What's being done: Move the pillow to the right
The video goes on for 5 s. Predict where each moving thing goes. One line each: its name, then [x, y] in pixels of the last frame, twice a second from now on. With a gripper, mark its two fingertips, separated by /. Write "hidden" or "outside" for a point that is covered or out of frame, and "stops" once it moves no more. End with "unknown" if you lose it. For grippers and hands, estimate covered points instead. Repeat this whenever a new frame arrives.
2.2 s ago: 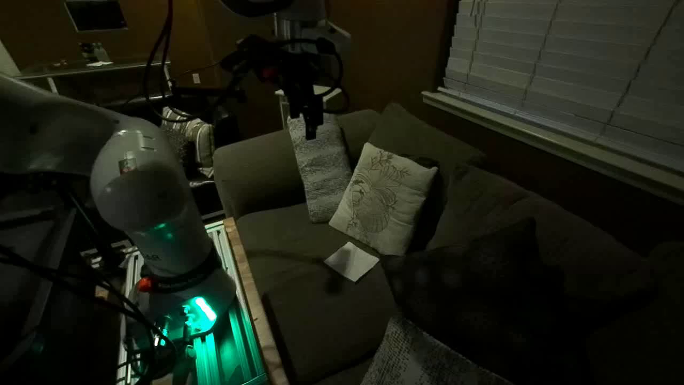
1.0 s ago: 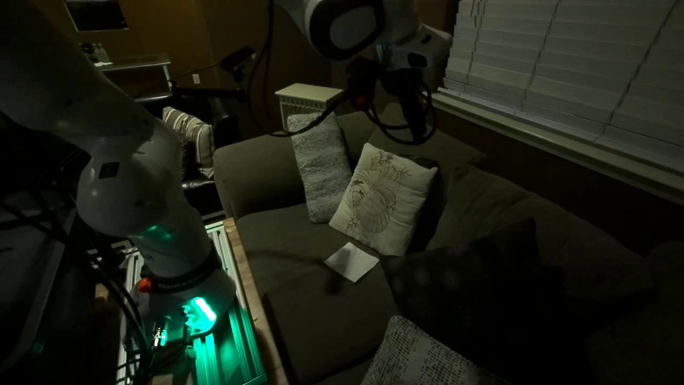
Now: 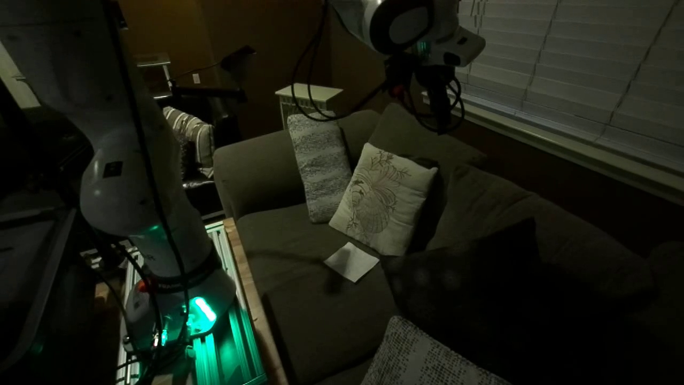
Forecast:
gripper: [444, 133]/[437, 111] [431, 134]/[427, 114] [429, 132]/[425, 113] [425, 149]/[431, 134] [420, 155]/[431, 144] [424, 159]/[438, 150] [425, 170]/[440, 161] [432, 175]/[447, 165] [433, 167]/[447, 155] [418, 162]/[434, 151] [417, 168]/[435, 159]

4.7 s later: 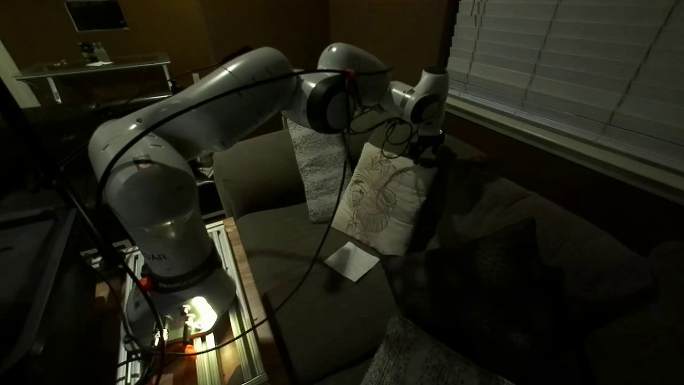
gripper: [416, 164]/[434, 155] [419, 174]/[437, 165] [423, 176]/[440, 166] [428, 167]/[444, 155] [425, 163]/[436, 155] [429, 162]/[432, 160] [433, 154]/[434, 154] [423, 156]/[429, 153] [416, 166]/[429, 159] [416, 173]/[433, 165] [417, 182]/[429, 176]

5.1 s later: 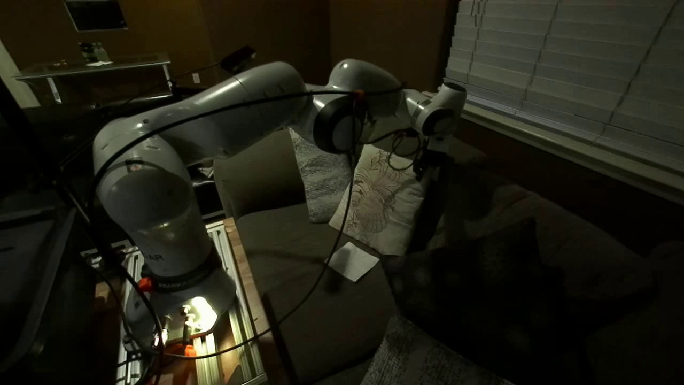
cream embroidered pillow: [381, 200] [381, 198] [389, 189] [387, 170] [383, 162] [388, 167] [395, 166] [405, 152] [395, 151] [391, 156] [358, 175]
gripper: [418, 181]/[428, 176] [420, 176]/[423, 174] [416, 142]/[418, 140] [401, 114]/[403, 112] [391, 109]/[394, 108] [395, 111]/[398, 109] [400, 109]/[402, 107] [409, 78]/[413, 76] [403, 65]/[408, 62] [396, 71]/[402, 68] [363, 73]/[369, 70]

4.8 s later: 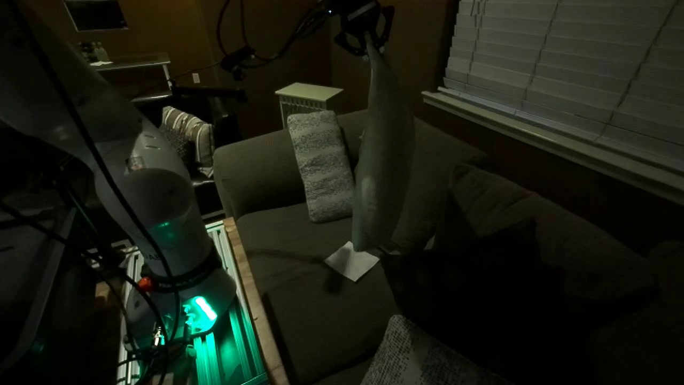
cream embroidered pillow: [384, 158] [326, 201] [347, 257] [350, 280] [353, 304] [359, 329] [411, 374] [403, 366] [417, 357] [452, 357] [460, 375]
gripper: [378, 69]/[384, 66] [352, 107]/[358, 106] [348, 136]/[354, 135] [347, 136]/[353, 136] [354, 156]/[362, 156] [375, 239]/[385, 241] [396, 290]/[407, 294] [395, 303]/[406, 306] [450, 363]/[459, 360] [516, 355]/[520, 350] outside

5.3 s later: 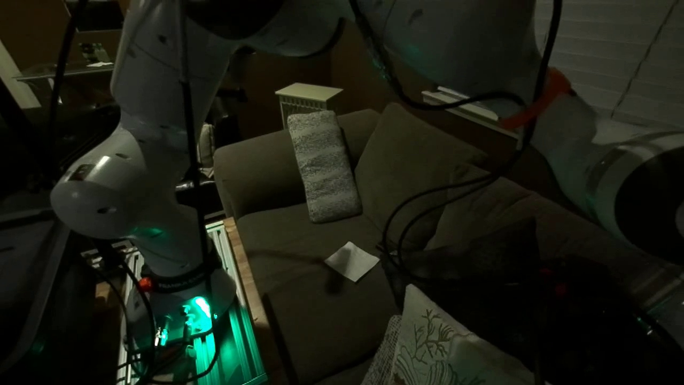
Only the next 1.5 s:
cream embroidered pillow: [465, 384] [479, 384] [493, 384] [502, 384]
gripper: outside outside outside/[642, 384] outside

